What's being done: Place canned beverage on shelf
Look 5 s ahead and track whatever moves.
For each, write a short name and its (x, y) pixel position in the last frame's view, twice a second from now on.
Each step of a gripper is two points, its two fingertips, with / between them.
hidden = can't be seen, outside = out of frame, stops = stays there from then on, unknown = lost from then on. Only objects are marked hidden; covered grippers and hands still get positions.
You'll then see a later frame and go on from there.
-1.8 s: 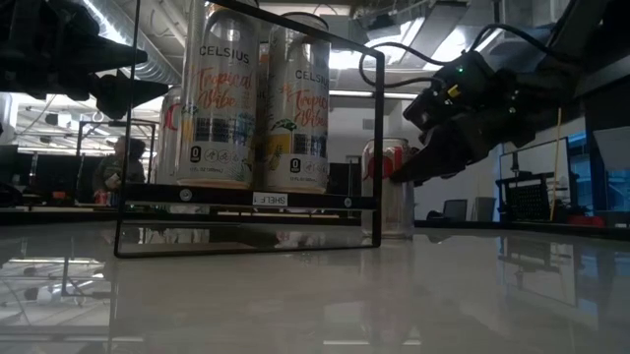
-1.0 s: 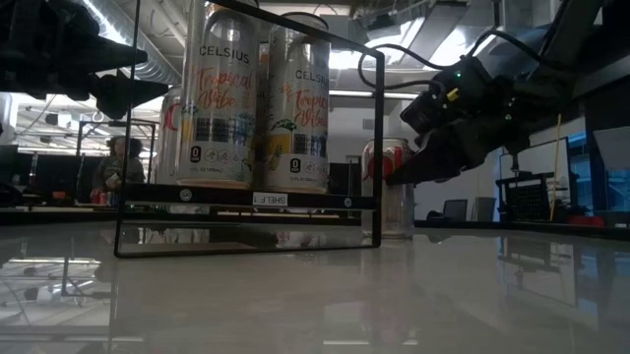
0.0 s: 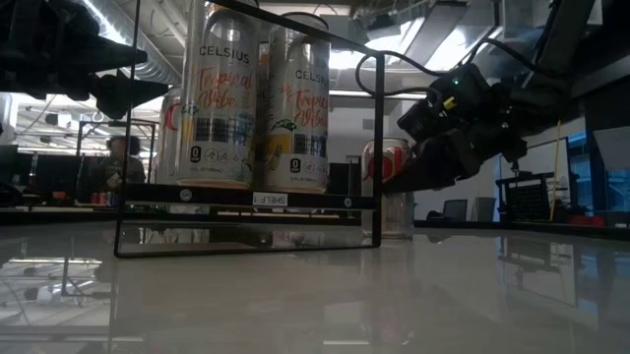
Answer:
silver Diet Coke can: (388, 189) (385, 190) (381, 187) (345, 161) hidden hidden hidden hidden hidden hidden hidden
robot's right gripper: (381, 190)/(365, 197) (378, 191)/(366, 196) (375, 186)/(362, 192) (339, 160)/(330, 165) (323, 116)/(310, 126) (295, 123)/(283, 135) (282, 135)/(270, 146) (275, 136)/(263, 146) (273, 137)/(261, 145) (276, 133)/(261, 143) (275, 128)/(259, 139)

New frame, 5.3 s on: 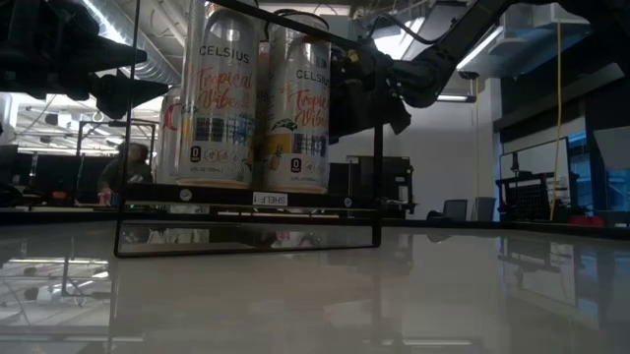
robot's right gripper: (275, 127)/(259, 139) (293, 128)/(277, 142) (306, 146)/(290, 160) (322, 160)/(310, 169) (300, 145)/(292, 153) (283, 137)/(279, 142) (312, 119)/(307, 123) (363, 71)/(362, 73) (408, 51)/(408, 51) (482, 29)/(482, 29) (488, 58)/(488, 58)

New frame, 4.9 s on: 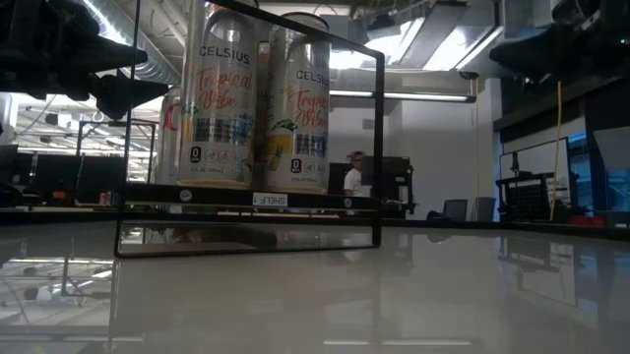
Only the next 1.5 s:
robot's right gripper: (487, 57)/(487, 57) (493, 77)/(493, 77) (495, 86)/(495, 86) (496, 90)/(496, 90)

